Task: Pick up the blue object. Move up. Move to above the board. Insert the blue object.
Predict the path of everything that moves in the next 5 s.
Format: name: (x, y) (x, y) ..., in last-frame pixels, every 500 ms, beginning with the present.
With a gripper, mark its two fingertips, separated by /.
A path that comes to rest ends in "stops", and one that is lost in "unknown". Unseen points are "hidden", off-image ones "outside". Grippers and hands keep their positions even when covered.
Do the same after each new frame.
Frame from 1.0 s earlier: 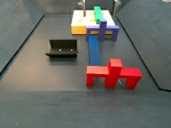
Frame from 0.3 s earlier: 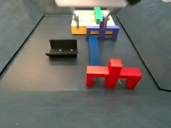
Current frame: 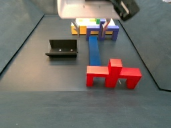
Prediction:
long blue block: (95, 55) (95, 55) (95, 55) (96, 55) (99, 55) (99, 54) (99, 50) (100, 45) hidden hidden hidden
robot gripper: (79, 37)/(103, 37) (84, 48)/(105, 49) (87, 55)/(107, 56) (88, 55)/(106, 55) (93, 55)/(105, 55) (93, 54)/(104, 54) (93, 49)/(104, 49) (93, 45)/(105, 44) outside outside outside

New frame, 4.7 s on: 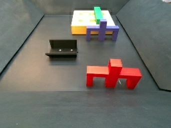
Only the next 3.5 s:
long blue block: hidden hidden hidden hidden hidden (82, 6) (86, 13) (86, 15)
robot gripper: outside outside outside outside outside (78, 7)/(87, 6) (82, 13)/(90, 13) (82, 16)/(90, 15)

